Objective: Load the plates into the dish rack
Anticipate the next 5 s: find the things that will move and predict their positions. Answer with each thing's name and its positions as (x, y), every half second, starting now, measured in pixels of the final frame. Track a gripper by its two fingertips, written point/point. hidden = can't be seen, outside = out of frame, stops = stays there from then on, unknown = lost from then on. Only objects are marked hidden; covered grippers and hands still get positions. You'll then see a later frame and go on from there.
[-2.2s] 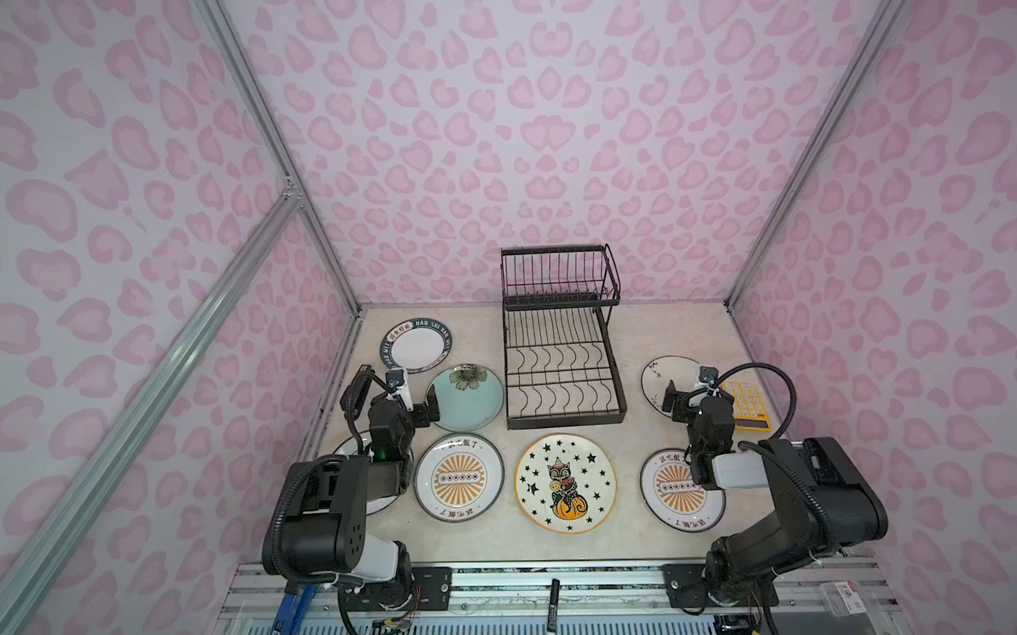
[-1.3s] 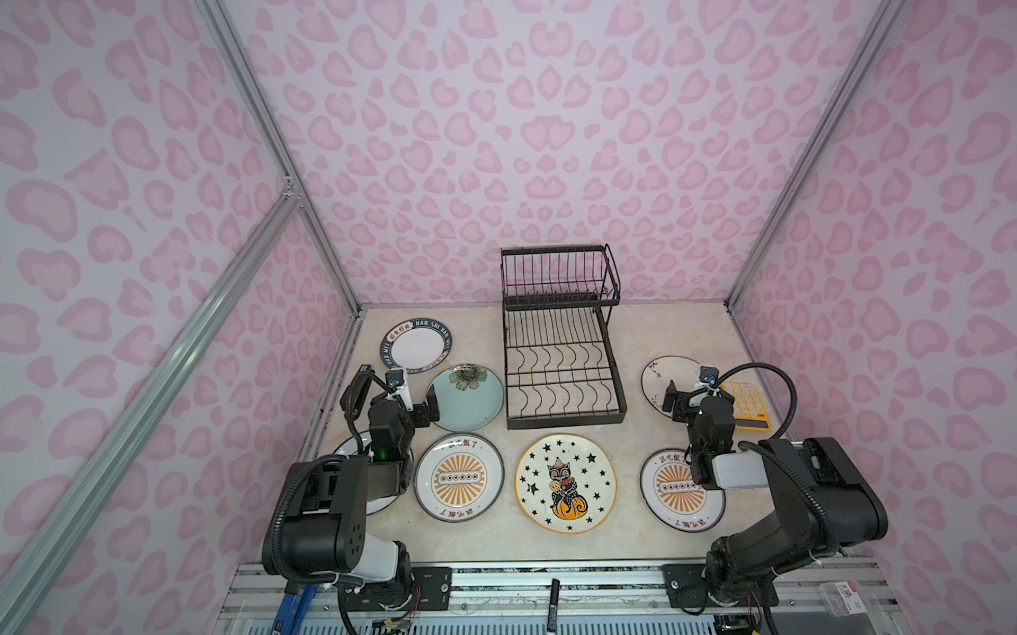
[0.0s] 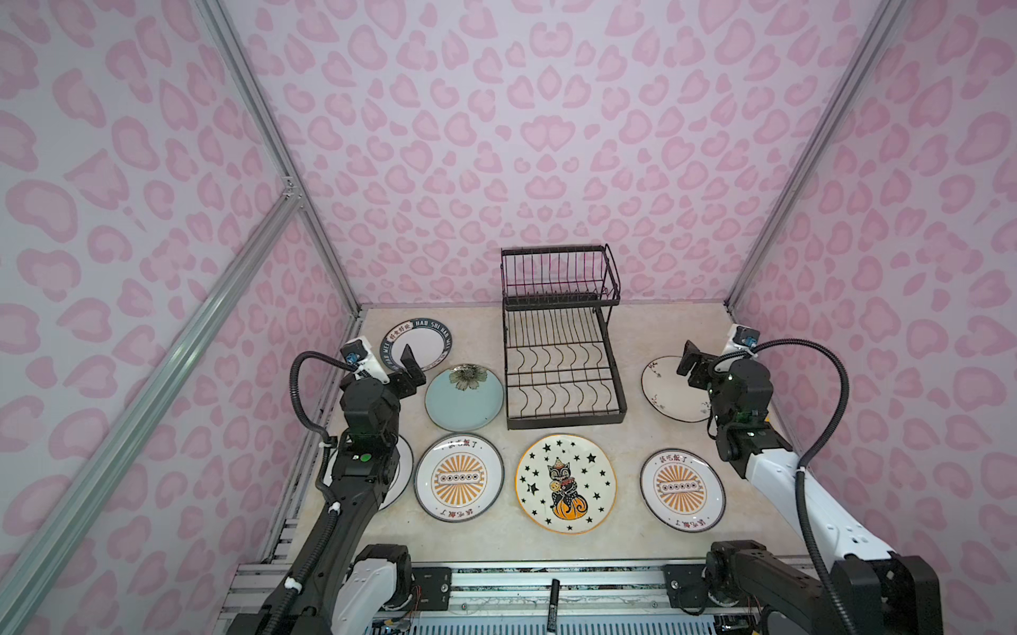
cream plate with small floral sprigs: (680, 389) (680, 389) (680, 389) (680, 389) (680, 389) (679, 388) (678, 386) (682, 381) (684, 371) (655, 359) (596, 371)
robot's left gripper: (367, 361)/(409, 347) (386, 374)/(426, 359) (387, 373)/(426, 357) (395, 372)/(434, 357) (405, 373)/(443, 360) (415, 372)/(452, 362) (417, 370)/(454, 360) (418, 371)/(455, 360) (423, 371)/(460, 359) (436, 370)/(469, 358) (471, 378)/(500, 369)
robot's right gripper: (690, 344)/(733, 354) (715, 369)/(749, 393) (708, 395)/(725, 427) (703, 407)/(713, 431) (704, 402)/(709, 418) (705, 407)/(707, 414) (704, 409)/(704, 409) (712, 399)/(713, 399) (719, 386)/(720, 386) (691, 368)/(692, 368) (631, 372)/(631, 372)

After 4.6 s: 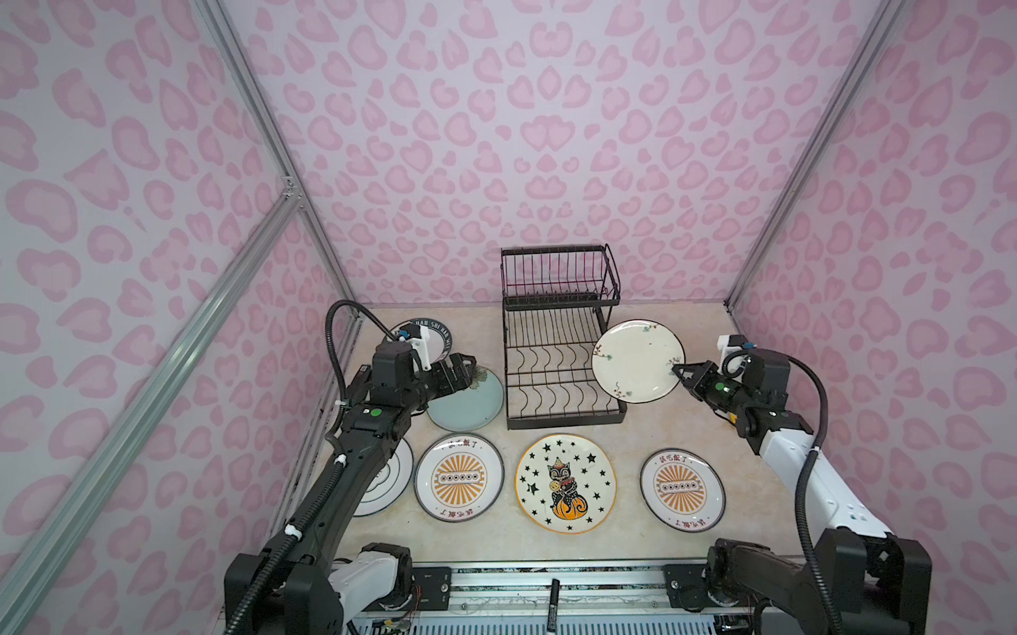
cream plate with small floral sprigs: (639, 360) (580, 375) (563, 376) (552, 375) (551, 373) (554, 369) (556, 367) (553, 369) (553, 371) (569, 362) (596, 330)
robot's left gripper: (442, 371)/(475, 360) (484, 380)/(511, 372) (510, 379)/(531, 373) (517, 377)/(529, 373) (522, 370)/(523, 369) (523, 365)/(525, 364) (525, 363)/(526, 363) (523, 361)/(524, 360) (521, 368)/(531, 365) (515, 372)/(528, 369) (512, 374)/(527, 372)
robot's right gripper: (675, 368)/(675, 368) (619, 374)/(619, 374) (594, 374)/(594, 374) (588, 375)/(588, 375) (588, 374)/(588, 374) (583, 368)/(587, 372) (579, 370)/(581, 372) (579, 367)/(580, 368) (579, 370)/(579, 370) (600, 364)/(601, 365) (629, 337)/(630, 337)

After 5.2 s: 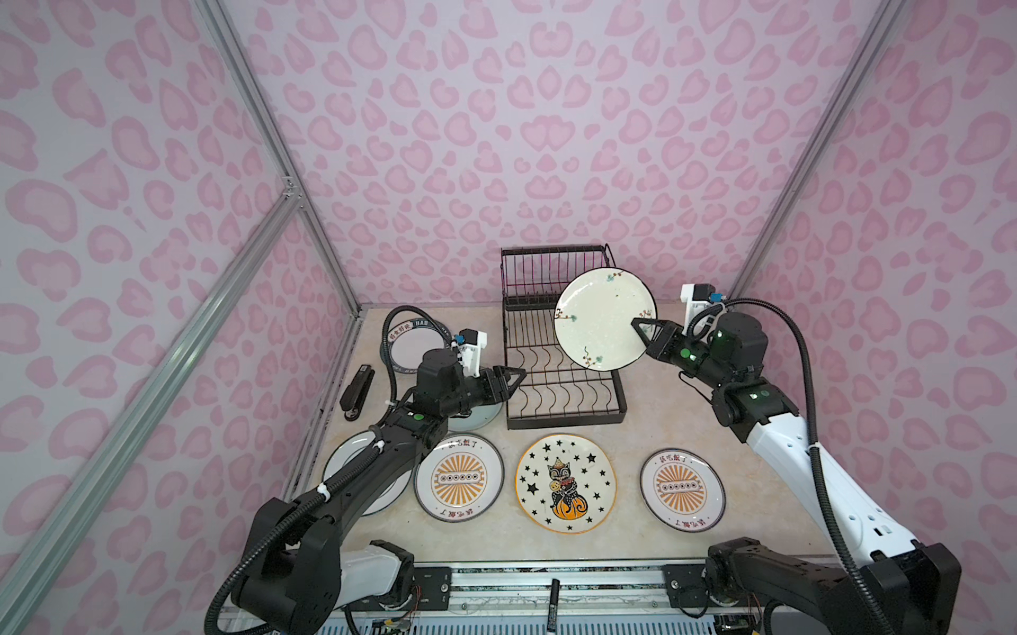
cream plate with small floral sprigs: (605, 319) (610, 279) (614, 238) hidden hidden hidden hidden hidden hidden hidden hidden
robot's right gripper: (635, 321)/(636, 321) (649, 255)/(650, 256) (638, 230)/(641, 230) (613, 231)/(616, 231) (609, 230)/(611, 229) (610, 232)/(612, 232) (607, 242)/(609, 241) (611, 240)/(613, 239) (609, 238)/(616, 237) stops

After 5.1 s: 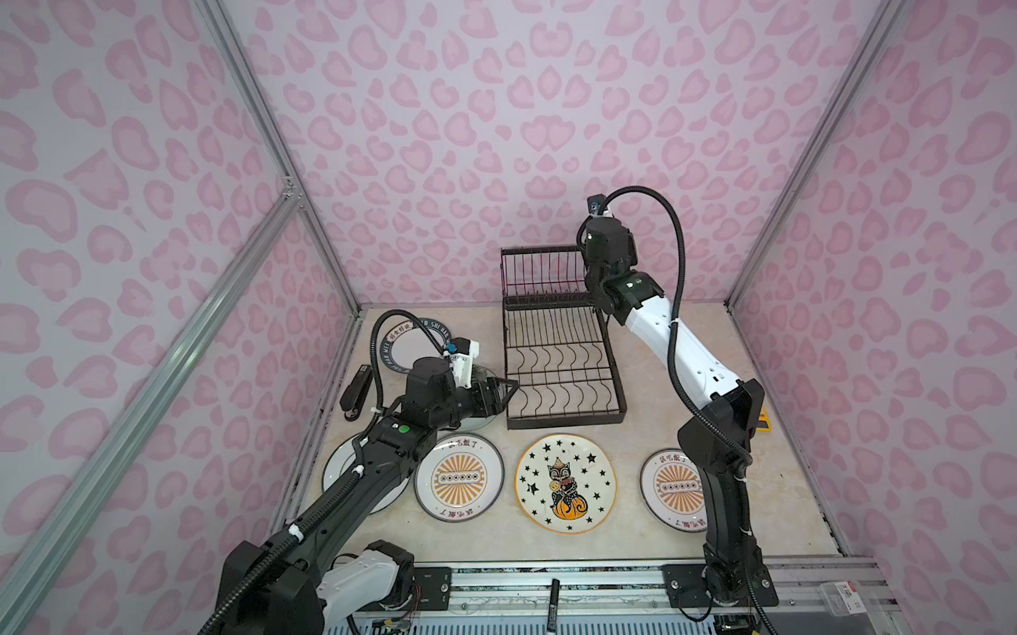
robot's left gripper: (497, 386)/(518, 384) (492, 382)/(514, 379) (488, 375)/(511, 373) (484, 377)/(508, 374) (482, 376)/(506, 372) stops
robot's right gripper: (605, 234)/(624, 230) (616, 221)/(647, 216) (652, 267)/(689, 265) (632, 361)/(653, 360) (613, 382)/(628, 381) (619, 390)/(621, 390) (621, 390)/(622, 390) (628, 389)/(629, 389) (631, 389)/(631, 389) (625, 383)/(626, 383) (619, 385)/(620, 385)

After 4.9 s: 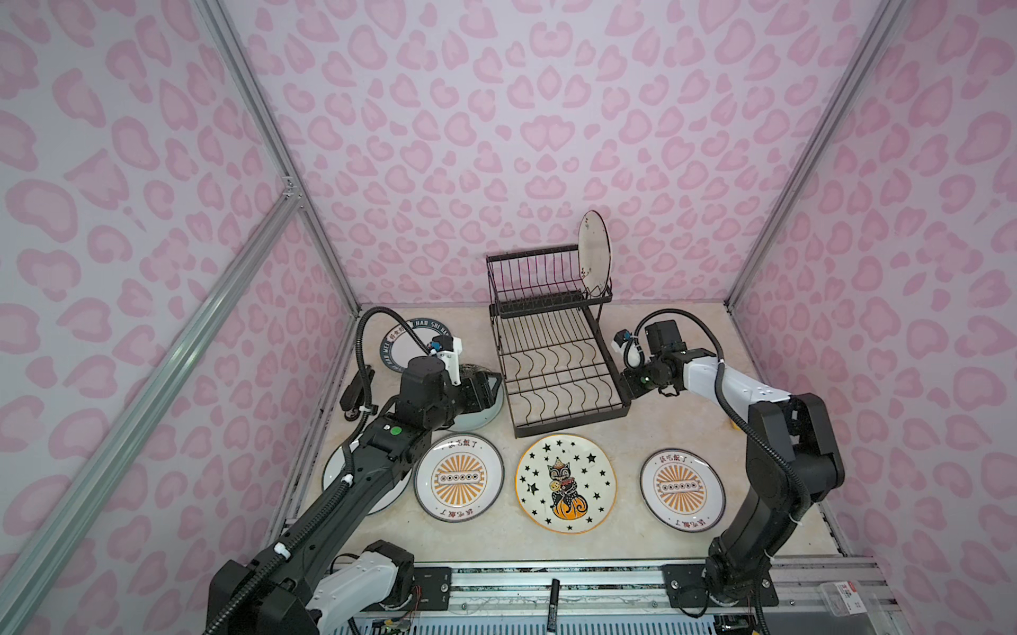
robot's left gripper: (476, 381)/(501, 377) (474, 382)/(499, 377) (456, 389)/(481, 380) (428, 414)/(449, 398) (429, 422)/(442, 407) (432, 419)/(441, 409) (431, 416)/(438, 409) (432, 415)/(435, 412) (430, 413)/(432, 410) (428, 406)/(429, 404) (419, 404)/(421, 402)
robot's right gripper: (620, 385)/(620, 384) (616, 386)/(620, 383) (631, 370)/(644, 366) (652, 370)/(664, 370) (641, 377)/(649, 377) (643, 378)/(650, 378) (644, 380)/(651, 380) (644, 379)/(651, 380) (638, 381)/(645, 381) (633, 380)/(640, 380) (627, 379)/(634, 378)

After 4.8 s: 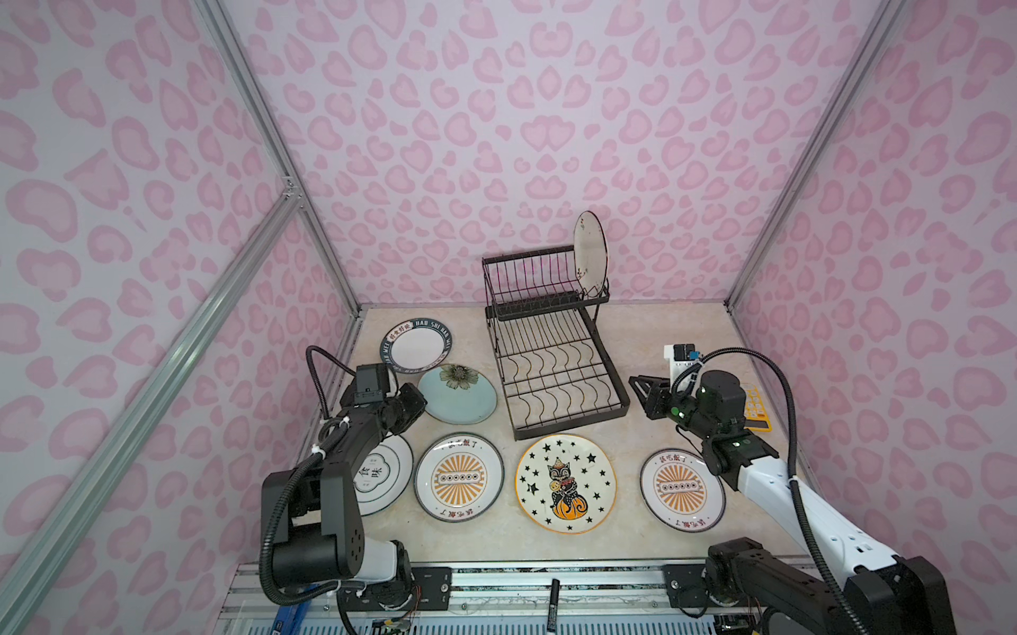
mint green flower plate: (458, 394) (456, 388) (455, 382) (463, 380) (478, 382) (499, 383) (514, 383) (519, 381) (524, 384) stops
robot's left gripper: (423, 403)/(425, 402) (419, 402)/(421, 400) (418, 391)/(420, 389) (425, 387)/(426, 386) (437, 388)/(438, 386) (460, 390)/(461, 389) (478, 389)/(479, 388) (480, 388)/(481, 387) (478, 388)/(484, 381) (481, 391)/(491, 383) (491, 395)/(501, 388)
robot's right gripper: (630, 379)/(637, 379) (625, 379)/(632, 378) (621, 376)/(629, 376) (604, 373)/(612, 373) (563, 379)/(573, 381) (531, 377)/(545, 381) (535, 384)/(542, 386) (542, 376)/(543, 377) (546, 378)/(548, 379) stops

